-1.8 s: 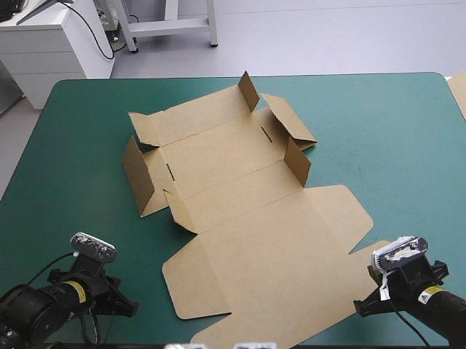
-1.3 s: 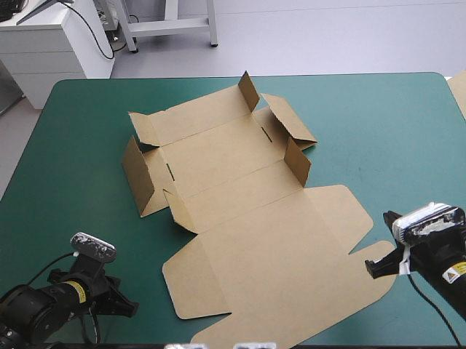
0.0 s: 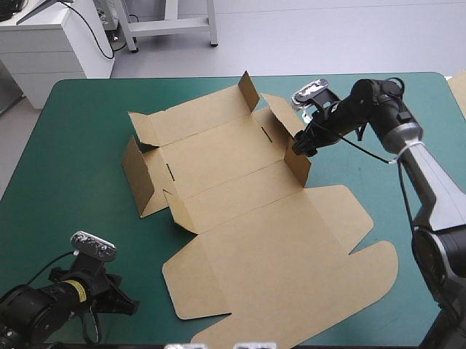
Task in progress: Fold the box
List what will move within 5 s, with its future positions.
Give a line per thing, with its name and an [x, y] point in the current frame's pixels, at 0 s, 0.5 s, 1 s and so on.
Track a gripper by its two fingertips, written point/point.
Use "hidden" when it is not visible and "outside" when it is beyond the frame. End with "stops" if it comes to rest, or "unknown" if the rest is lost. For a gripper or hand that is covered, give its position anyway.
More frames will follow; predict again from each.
brown cardboard box: [254, 214] [254, 214] [254, 214] [257, 212] [259, 212] [259, 223] [254, 225] [251, 226] [250, 231] [249, 234] [249, 238]
left gripper: [111, 284]/[115, 287] [111, 284]/[115, 287] [111, 284]/[115, 287] [111, 284]/[115, 287] [111, 284]/[115, 287] [111, 284]/[115, 287] [110, 284]/[115, 287] [107, 278]/[111, 282] [103, 270]/[106, 274] [104, 265]/[107, 269] [106, 256]/[110, 261]
right gripper: [296, 151]/[301, 137] [293, 159]/[305, 147] [294, 161]/[304, 153] [295, 154]/[298, 150] [283, 146]/[286, 142] [264, 150]/[265, 146] [249, 151]/[249, 147] [242, 152]/[243, 148] [240, 156]/[240, 151] [237, 157]/[238, 153] [241, 148]/[244, 135]

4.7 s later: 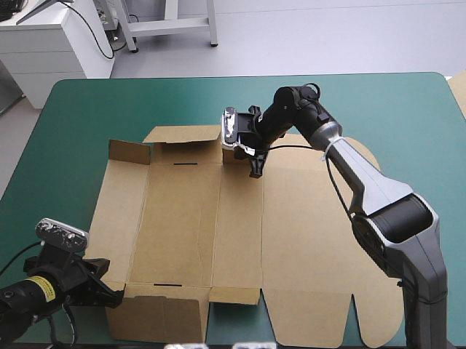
left gripper: [104, 263]/[108, 268] [108, 252]/[111, 257] [110, 242]/[113, 247] [112, 217]/[115, 222] [121, 196]/[125, 201] [135, 183]/[139, 187] [140, 174]/[142, 178] [77, 163]/[78, 169] [68, 179]/[68, 185] [82, 203]/[80, 211] [114, 222]/[106, 233]
right gripper: [236, 158]/[237, 153] [244, 142]/[248, 124] [275, 125]/[283, 104] [308, 126]/[319, 105] [342, 165]/[354, 143] [375, 219]/[388, 197] [395, 266]/[402, 243] [393, 265]/[398, 243] stops

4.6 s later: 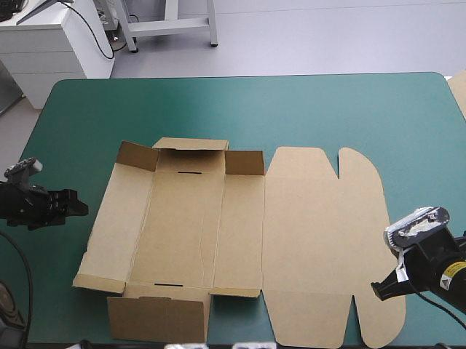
brown cardboard box: [249, 241] [249, 241] [250, 238] [250, 234] [251, 230] [271, 203] [289, 207] [289, 223] [279, 233] [268, 243] [267, 245]
left gripper: [88, 209]/[84, 219] [121, 227]/[113, 237] [125, 226]/[119, 234] [128, 224]/[124, 231] [131, 223]/[129, 227] [160, 159]/[156, 162] [192, 132]/[190, 131] [212, 134]/[210, 131] [222, 142]/[221, 138] [232, 150]/[231, 145] [232, 155]/[232, 150]
right gripper: [392, 265]/[398, 244] [392, 265]/[398, 244] [392, 266]/[397, 244] [392, 266]/[397, 244] [391, 266]/[396, 244] [390, 264]/[396, 242] [390, 256]/[395, 234] [393, 247]/[397, 224] [397, 240]/[402, 215] [401, 233]/[406, 207] [391, 208]/[399, 181]

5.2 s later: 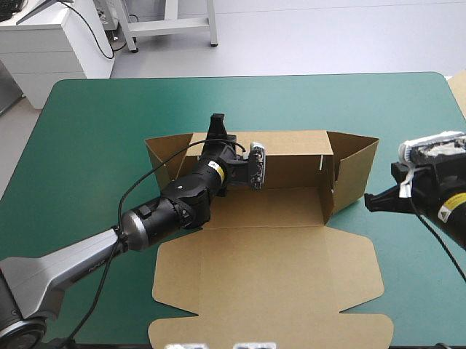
right gripper: [387, 195]/[395, 167] [359, 138]/[372, 112] [355, 117]/[365, 107] [347, 122]/[358, 114] [345, 137]/[354, 130] [345, 157]/[352, 148] [338, 181]/[344, 167] [331, 189]/[332, 179] [322, 196]/[328, 186] [312, 198]/[328, 187] [310, 194]/[328, 185]

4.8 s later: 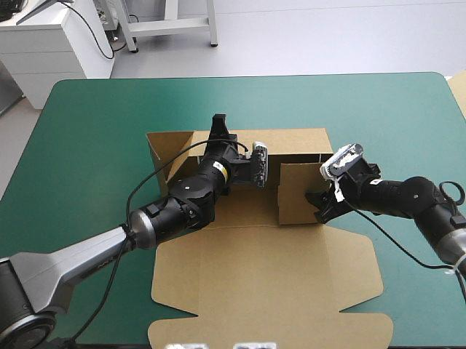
brown cardboard box: [261, 246] [261, 245] [264, 245] [275, 253] [276, 252] [276, 251] [278, 249] [288, 241] [294, 232] [292, 225] [290, 223]
left gripper: [233, 156]/[233, 151] [234, 166]/[234, 146] [237, 181]/[238, 146] [240, 205]/[245, 160] [195, 178]/[201, 141] [150, 151]/[156, 122] [112, 129]/[118, 107] [104, 130]/[109, 109] [100, 130]/[104, 110] [103, 128]/[106, 108] [104, 129]/[108, 109]
right gripper: [306, 196]/[328, 185] [315, 191]/[329, 184] [322, 187]/[330, 182] [320, 187]/[328, 182] [321, 186]/[328, 181] [321, 185]/[328, 180] [322, 183]/[330, 178] [329, 173]/[336, 169] [330, 158]/[338, 154] [321, 140]/[332, 136] [315, 137]/[329, 131]

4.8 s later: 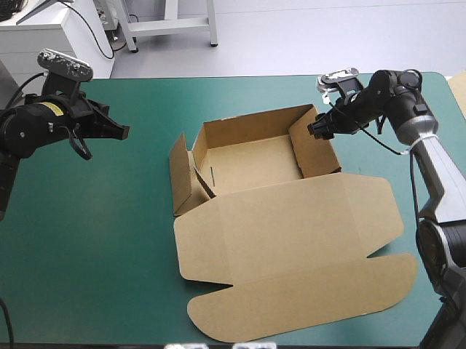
brown cardboard box: [290, 223] [290, 223] [290, 223] [289, 223] [298, 201] [315, 172] [320, 170] [324, 167] [330, 167] [314, 168] [301, 155]
left gripper: [104, 128]/[108, 108] [105, 129]/[108, 110] [105, 131]/[109, 112] [107, 133]/[110, 116] [107, 137]/[107, 122] [124, 134]/[120, 124] [170, 126]/[169, 124] [216, 119]/[216, 124] [216, 116]/[216, 122] [217, 111]/[219, 122] [209, 102]/[215, 112]
right gripper: [316, 133]/[328, 127] [314, 144]/[330, 136] [313, 154]/[331, 145] [318, 153]/[326, 148] [344, 127]/[351, 124] [378, 98]/[386, 96] [380, 97]/[390, 95] [383, 96]/[393, 94] [384, 96]/[393, 94] [367, 95]/[377, 93] [350, 88]/[360, 86]

